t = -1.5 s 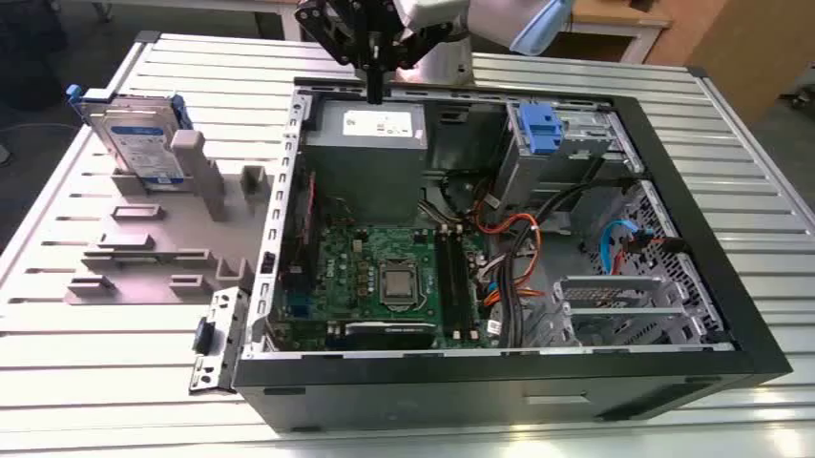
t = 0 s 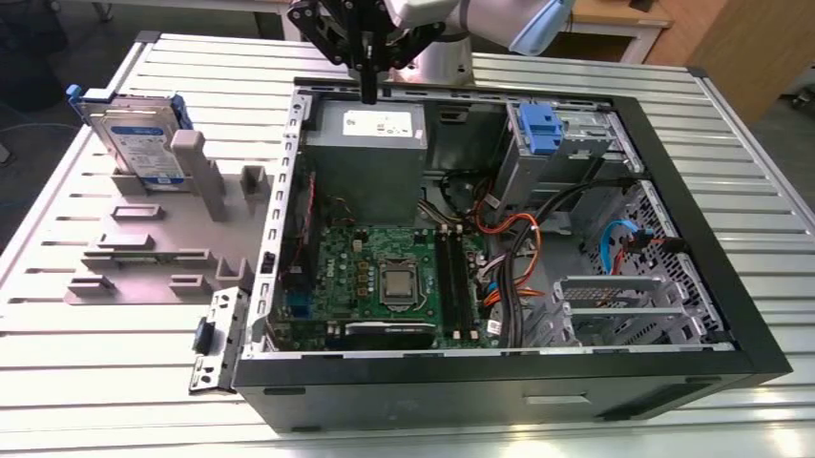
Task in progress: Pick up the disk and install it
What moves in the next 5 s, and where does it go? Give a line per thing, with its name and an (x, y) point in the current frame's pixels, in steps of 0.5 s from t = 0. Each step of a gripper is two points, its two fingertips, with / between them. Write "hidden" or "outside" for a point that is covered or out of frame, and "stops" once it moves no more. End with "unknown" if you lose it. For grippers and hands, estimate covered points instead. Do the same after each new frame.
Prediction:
gripper: (371, 99)/(370, 99) (368, 99)/(367, 99) (363, 98)/(362, 98) (358, 98)/(357, 98) (354, 98)/(354, 98) (351, 98)/(350, 98) (348, 98)/(347, 98) (344, 96)/(343, 96) (339, 94)/(339, 94) stops

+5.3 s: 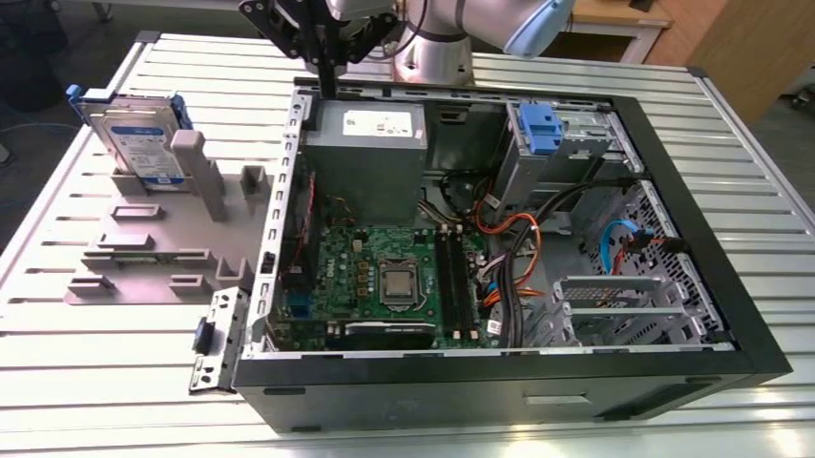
gripper: (332, 93)/(331, 93) (323, 93)/(323, 93) (316, 93)/(315, 93) (309, 92)/(309, 92) (305, 92)/(304, 92) (301, 92)/(301, 92) (298, 92)/(298, 92) (296, 91)/(295, 91) (292, 90)/(291, 90) (285, 88)/(284, 88) (279, 86)/(279, 86)

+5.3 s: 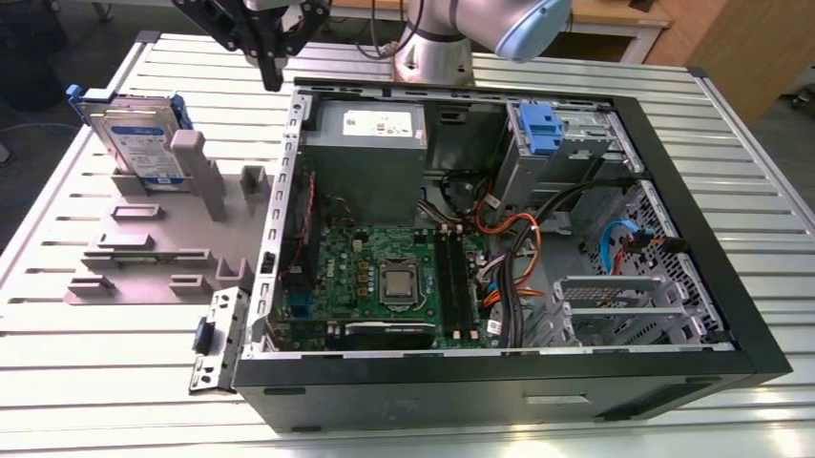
gripper: (277, 86)/(276, 85) (272, 85)/(272, 85) (268, 84)/(268, 84) (265, 84)/(265, 84) (263, 84)/(262, 84) (260, 84)/(260, 84) (259, 84)/(258, 84) (257, 84)/(257, 84) (253, 83)/(253, 83) (247, 81)/(247, 81) (241, 79)/(241, 79)

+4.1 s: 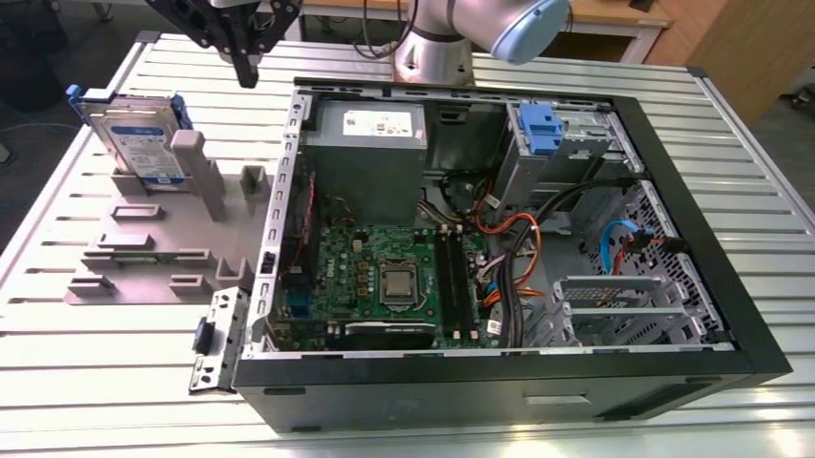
gripper: (252, 82)/(252, 82) (246, 81)/(245, 81) (240, 79)/(240, 79) (237, 79)/(236, 79) (234, 78)/(233, 78) (233, 77)/(232, 77) (231, 76)/(231, 76) (230, 76)/(229, 76) stops

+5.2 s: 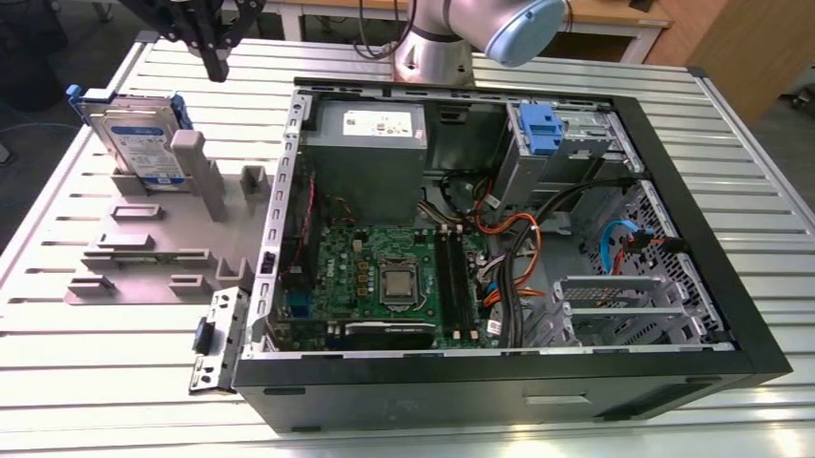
gripper: (222, 76)/(221, 76) (219, 76)/(218, 76) (214, 75)/(214, 75) (210, 75)/(209, 75) (206, 74)/(205, 74) (202, 74)/(201, 74) (197, 73)/(196, 73) (191, 73)/(190, 72) (190, 73)/(189, 73) (182, 71)/(181, 71) (169, 70)/(169, 70)

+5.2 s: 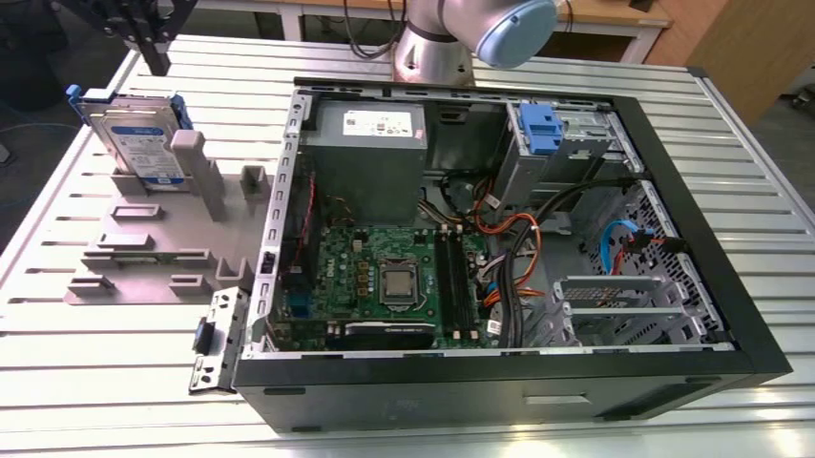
gripper: (164, 70)/(164, 70) (150, 69)/(150, 69) (141, 69)/(140, 69) (133, 70)/(132, 70) (124, 70)/(123, 70) (116, 70)/(115, 70) (108, 71)/(108, 71) (101, 71)/(101, 71) (94, 71)/(93, 71) (87, 72)/(86, 72) (84, 72)/(83, 72)

